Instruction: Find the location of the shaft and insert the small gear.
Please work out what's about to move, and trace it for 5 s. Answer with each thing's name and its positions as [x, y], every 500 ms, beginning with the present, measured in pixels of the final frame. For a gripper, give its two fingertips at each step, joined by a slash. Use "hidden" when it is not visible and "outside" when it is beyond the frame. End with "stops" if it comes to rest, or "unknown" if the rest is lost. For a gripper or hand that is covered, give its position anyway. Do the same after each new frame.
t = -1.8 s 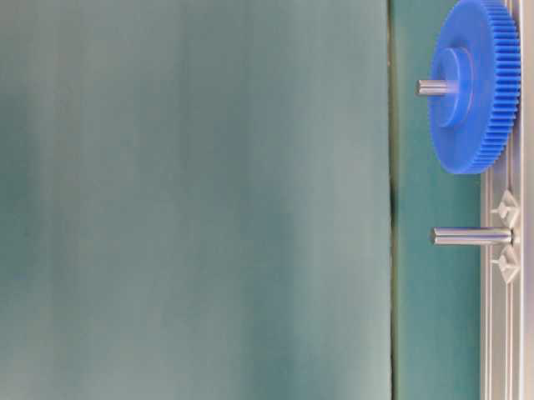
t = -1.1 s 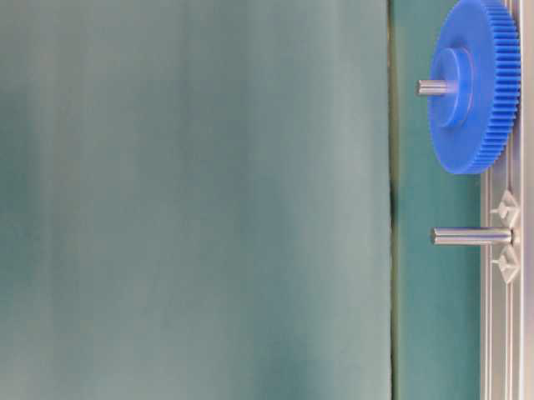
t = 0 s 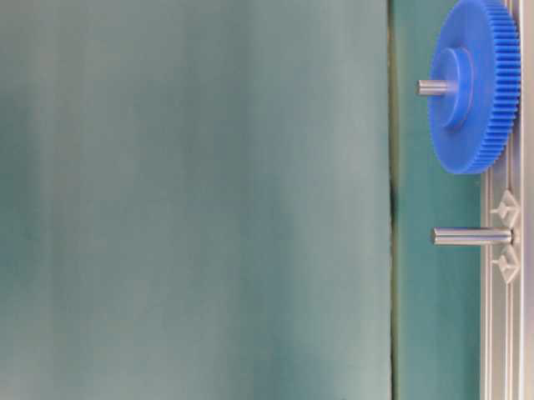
black robot gripper: outside [416, 367]/[406, 357] [499, 326]/[492, 315] outside outside outside outside outside outside outside outside

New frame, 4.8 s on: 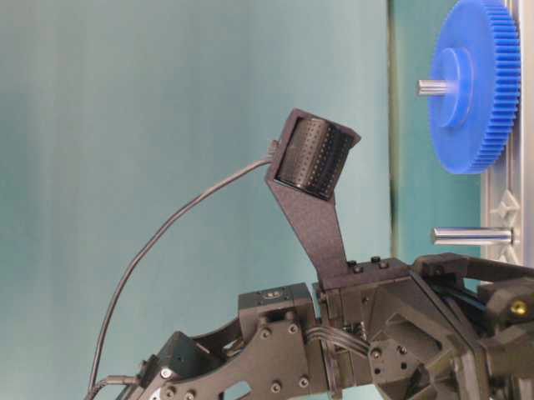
small blue gear: hidden hidden hidden [503, 252] [401, 229] [346, 217] [339, 215] [376, 215] [415, 222] [438, 232] [434, 232]
black robot gripper: outside outside outside [512, 258]/[487, 243] [395, 234]/[381, 225] [338, 221]/[332, 214] [332, 218]/[327, 212] [370, 217]/[363, 212] [411, 224]/[402, 221] [436, 234]/[426, 230] [432, 232]/[423, 230]

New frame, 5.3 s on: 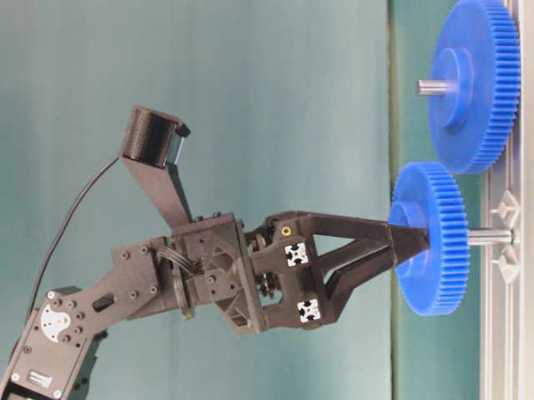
small blue gear: [430, 238] [430, 237] [430, 237] [430, 237] [430, 237] [430, 237] [440, 237] [450, 237] [490, 237] stops
black robot gripper: [428, 238]/[419, 236] [428, 237]/[419, 235] [428, 237]/[419, 234] [428, 237]/[419, 234] [428, 236]/[419, 234] [427, 236]/[419, 233] [428, 236]/[419, 234] [428, 236]/[419, 234] [428, 237]/[417, 234] [428, 237]/[417, 234] [411, 235]/[403, 233]

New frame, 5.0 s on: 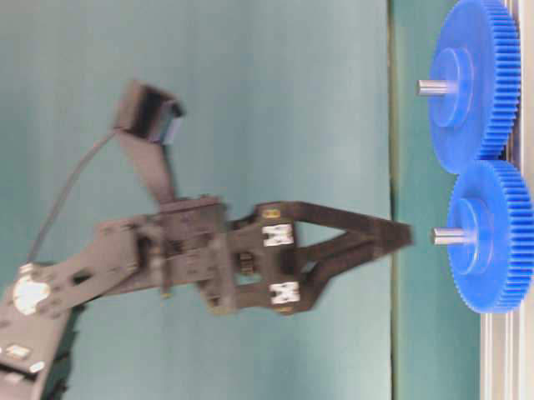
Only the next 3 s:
black robot gripper: [411, 235]/[403, 233] [357, 234]/[345, 230] [322, 233]/[308, 228] [316, 233]/[303, 228] [311, 233]/[299, 228] [315, 237]/[302, 231] [318, 239]/[304, 232]

